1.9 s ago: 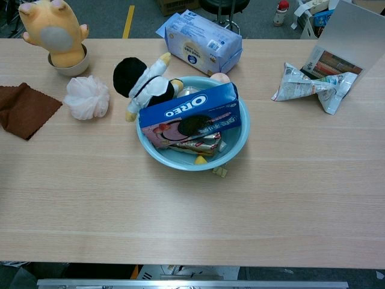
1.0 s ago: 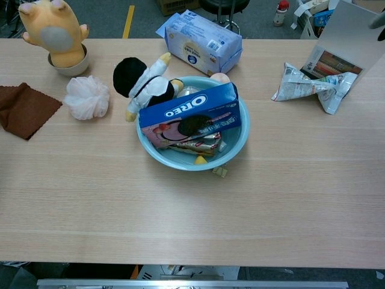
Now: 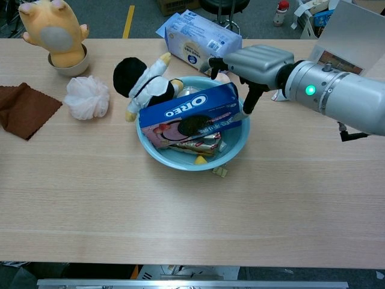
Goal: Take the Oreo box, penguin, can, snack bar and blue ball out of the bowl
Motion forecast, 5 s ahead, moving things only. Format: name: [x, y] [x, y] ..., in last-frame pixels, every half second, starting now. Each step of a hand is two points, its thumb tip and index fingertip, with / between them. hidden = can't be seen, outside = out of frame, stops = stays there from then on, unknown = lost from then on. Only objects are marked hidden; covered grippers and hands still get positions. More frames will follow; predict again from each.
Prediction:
blue Oreo box: [190, 115] [189, 114] [196, 82] [296, 49] [324, 76] [329, 108] [321, 125] [317, 130] stops
penguin plush toy: [146, 87] [146, 86] [145, 85] [145, 85] [145, 85] [145, 85] [145, 85] [145, 85] [143, 85] [132, 82] [133, 79]
clear can with silver lid: [189, 105] [189, 105] [188, 104] [188, 104] [188, 104] [188, 104] [188, 104] [188, 104] [185, 105] [172, 109] [169, 111]
silver foil snack bar: [189, 138] [189, 138] [186, 137] [185, 137] [185, 137] [185, 137] [185, 137] [185, 137] [181, 138] [161, 141] [154, 141]
blue ball: hidden hidden [212, 119] [212, 119] [212, 119] [212, 119] [212, 119] [212, 119] [209, 120] [194, 129] [188, 134]
light blue plastic bowl: [193, 123] [193, 123] [190, 123] [189, 123] [189, 123] [189, 123] [189, 123] [189, 123] [185, 124] [164, 128] [157, 130]
green and white glue stick: [208, 141] [208, 141] [205, 141] [204, 141] [204, 141] [204, 141] [204, 141] [204, 141] [200, 142] [183, 145] [174, 148]
small yellow toy: [200, 161] [200, 161] [195, 161] [194, 161] [194, 161] [194, 161] [194, 161] [194, 161] [189, 162] [162, 166] [150, 167]
right robot hand: [230, 120]/[200, 70] [218, 113]/[201, 82] [229, 84]/[212, 53] [333, 56]/[324, 15] [356, 82]/[347, 48] [356, 112]/[346, 80] [349, 110]/[326, 73] [311, 108]/[284, 76] [261, 115]/[235, 91] [232, 123]/[206, 99] [248, 101]/[219, 71]

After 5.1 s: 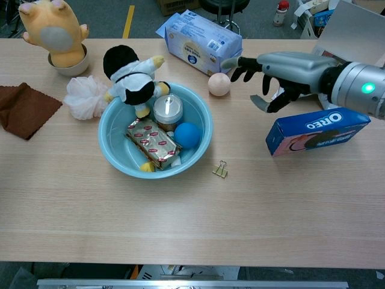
penguin plush toy: [133, 79] [133, 79] [133, 79] [134, 79] [135, 79] [134, 79] [134, 80] [122, 74] [77, 55] [38, 85] [38, 99]
left robot hand: outside [5, 86]/[29, 44] [84, 81]/[111, 38] [108, 77]/[133, 42] [121, 74]/[144, 43] [120, 77]/[144, 48] [123, 77]/[143, 54] [114, 69]/[126, 51] [66, 50]/[79, 30] [23, 81]/[41, 63] [4, 81]/[27, 55]
right robot hand: [251, 97]/[221, 65] [341, 46]/[313, 3] [365, 27]/[361, 0] [373, 32]/[350, 0] [381, 36]/[349, 0] [384, 39]/[353, 0] [384, 41]/[357, 0] [384, 41]/[359, 0] [384, 43]/[358, 0] [383, 49]/[355, 0] [368, 57]/[337, 4]

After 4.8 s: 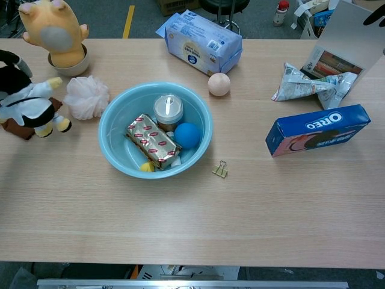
penguin plush toy: [26, 100] [55, 97] stops
clear can with silver lid: [168, 112] [168, 112] [168, 112] [168, 112] [168, 112] [168, 112] [168, 112] [168, 112] [165, 105] [170, 88] [221, 51]
left robot hand: [6, 95]/[31, 75] [0, 60]/[20, 24] [0, 54]/[7, 17] outside outside outside outside outside outside outside outside
right robot hand: [383, 51]/[354, 0] [344, 66]/[310, 10] [265, 92]/[229, 44] [225, 105]/[187, 65] [189, 116]/[151, 82] [180, 121]/[144, 87] [180, 126]/[145, 94] [179, 125]/[151, 99] [177, 117]/[149, 92] [185, 99]/[155, 72] [237, 62]/[208, 31]

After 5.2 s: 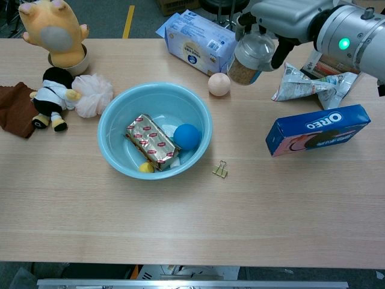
clear can with silver lid: [250, 58] [261, 97] [267, 112] stops
left robot hand: outside outside outside [0, 80]/[11, 38] [12, 90]/[45, 49] [62, 104]/[99, 70] [105, 121]/[143, 96] [134, 131]/[171, 109] [132, 133]/[166, 117] [130, 140]/[163, 125] [133, 142]/[165, 128]
right robot hand: [264, 68]/[238, 39] [272, 104]/[249, 82] [280, 118]/[254, 96] [287, 111]/[251, 74] [308, 78]/[279, 36] [357, 55]/[331, 1] [363, 55]/[338, 0] [363, 66]/[339, 13] [365, 69]/[342, 17] [368, 71]/[344, 20] [372, 72]/[349, 21]

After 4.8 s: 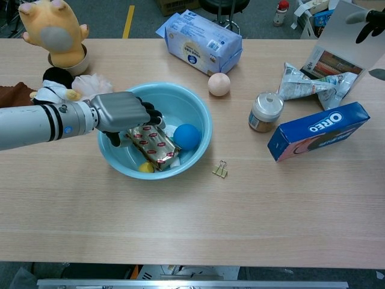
silver foil snack bar: [152, 142] [152, 142] [152, 142] [152, 142] [151, 145] [149, 149] [147, 149] [147, 150] [149, 149] [149, 149] [144, 151]
blue ball: [186, 137] [186, 137] [186, 137] [186, 137] [186, 137] [184, 139] [183, 144] [182, 145] [178, 129] [179, 132] [171, 131]
light blue plastic bowl: [155, 131] [155, 131] [155, 131] [155, 131] [154, 131] [153, 134] [152, 134] [150, 135] [150, 135] [150, 135] [144, 138]
small yellow toy: [146, 168] [146, 168] [146, 168] [146, 168] [146, 169] [145, 172] [144, 173] [143, 173] [143, 173] [143, 173] [139, 177]
left robot hand: [131, 141]/[164, 128] [135, 144]/[167, 129] [133, 148]/[167, 132] [134, 151]/[168, 134] [137, 152]/[168, 137] [141, 152]/[160, 138] [135, 146]/[153, 136] [135, 144]/[148, 140] [138, 139]/[164, 126] [141, 148]/[166, 136] [139, 146]/[153, 136]
right robot hand: [369, 72]/[346, 21] [377, 73]/[353, 22] [376, 74]/[353, 23] [377, 75]/[355, 23] [381, 74]/[359, 22] [383, 72]/[362, 20] [383, 70]/[363, 19] [384, 72]/[366, 20] [384, 72]/[366, 20] [384, 72]/[372, 19] [384, 69]/[375, 16]

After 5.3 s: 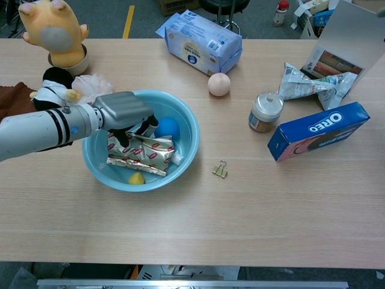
silver foil snack bar: [140, 152] [130, 120] [103, 88] [79, 67] [82, 92] stops
blue ball: [167, 130] [129, 129] [119, 157] [127, 167] stops
green and white glue stick: [167, 152] [156, 137] [158, 141] [160, 146] [160, 146] [159, 143] [159, 143] stops
small yellow toy: [137, 179] [137, 179] [138, 179] [143, 179] stops
left robot hand: [138, 144]/[145, 136] [127, 114]/[134, 107] [99, 81]/[105, 69] [73, 57]/[78, 44] [64, 68]/[79, 53] [63, 72]/[82, 57] [72, 108]/[91, 97] [54, 98]/[80, 71] [24, 126]/[45, 111] [45, 149]/[62, 138] [67, 152]/[82, 143]
right robot hand: [384, 67]/[377, 15] [384, 66]/[375, 13] [384, 66]/[376, 13] outside outside [384, 73]/[365, 17] [380, 75]/[360, 19] [359, 80]/[334, 28] [360, 77]/[335, 26] [369, 76]/[346, 23] [375, 76]/[353, 22]

